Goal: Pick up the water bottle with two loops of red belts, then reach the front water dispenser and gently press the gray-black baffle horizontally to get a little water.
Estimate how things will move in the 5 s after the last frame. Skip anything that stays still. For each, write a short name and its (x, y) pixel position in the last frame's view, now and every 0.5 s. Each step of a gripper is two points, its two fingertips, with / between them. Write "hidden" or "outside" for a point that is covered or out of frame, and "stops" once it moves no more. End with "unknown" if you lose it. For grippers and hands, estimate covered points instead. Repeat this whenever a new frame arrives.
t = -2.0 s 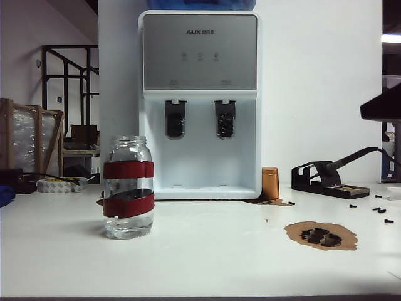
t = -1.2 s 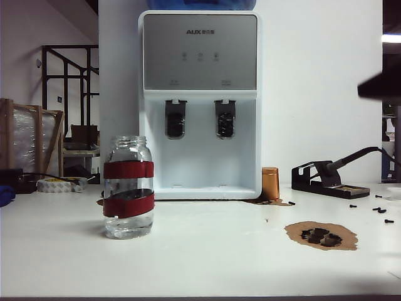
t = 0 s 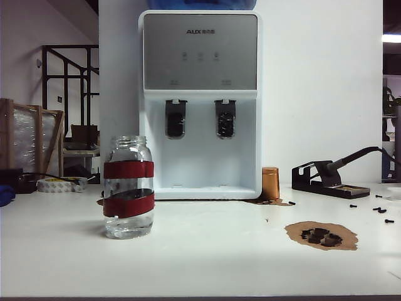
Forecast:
clear bottle with two red belts: (128, 187) (128, 187) (128, 187) (128, 187) (128, 187) (128, 187) (128, 187) (126, 187) (123, 185) (133, 175) (175, 153)
robot's right gripper: outside outside (176, 58)/(218, 82) (135, 141)/(175, 151) (128, 164)/(168, 168) (116, 182)/(157, 183) (107, 182)/(148, 183) (103, 196)/(143, 197) (105, 196)/(133, 197) (111, 179)/(140, 181) (159, 160)/(190, 161)

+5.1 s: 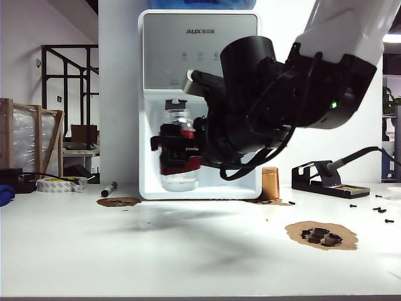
clear bottle with two red belts: (179, 150) (216, 148) (229, 144) (228, 143) (225, 140) (226, 145) (229, 144) (221, 141) (190, 136) (170, 145) (164, 174)
robot's right gripper: (162, 159)/(194, 160) (200, 158)/(231, 158) (210, 148)/(239, 149) (213, 147)/(240, 147) (212, 148)/(239, 147) (214, 153)/(240, 152) (215, 144)/(242, 142) (219, 155)/(247, 154) (174, 141)/(201, 144) (154, 152)/(180, 156) (148, 177)/(173, 181)

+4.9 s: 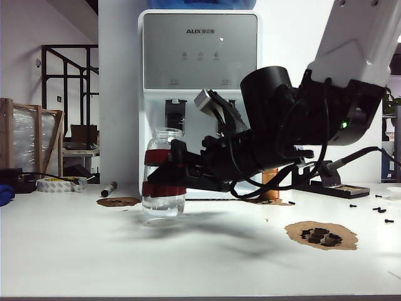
clear bottle with two red belts: (165, 172) (161, 179) (158, 181) stops
robot's right gripper: (150, 180)/(175, 183) (146, 186)/(170, 185) (143, 190)/(168, 188) (137, 187)/(171, 187) (146, 178)/(182, 183) (198, 141)/(198, 141) (252, 33)/(253, 34) outside outside outside outside

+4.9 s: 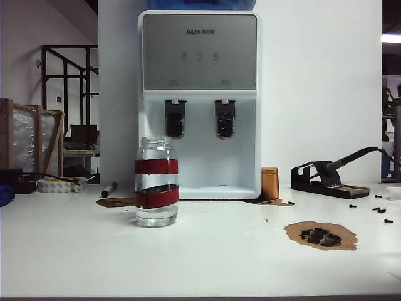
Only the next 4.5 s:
robot's right gripper: outside (399, 131)/(400, 131) (395, 129)/(397, 130) stops

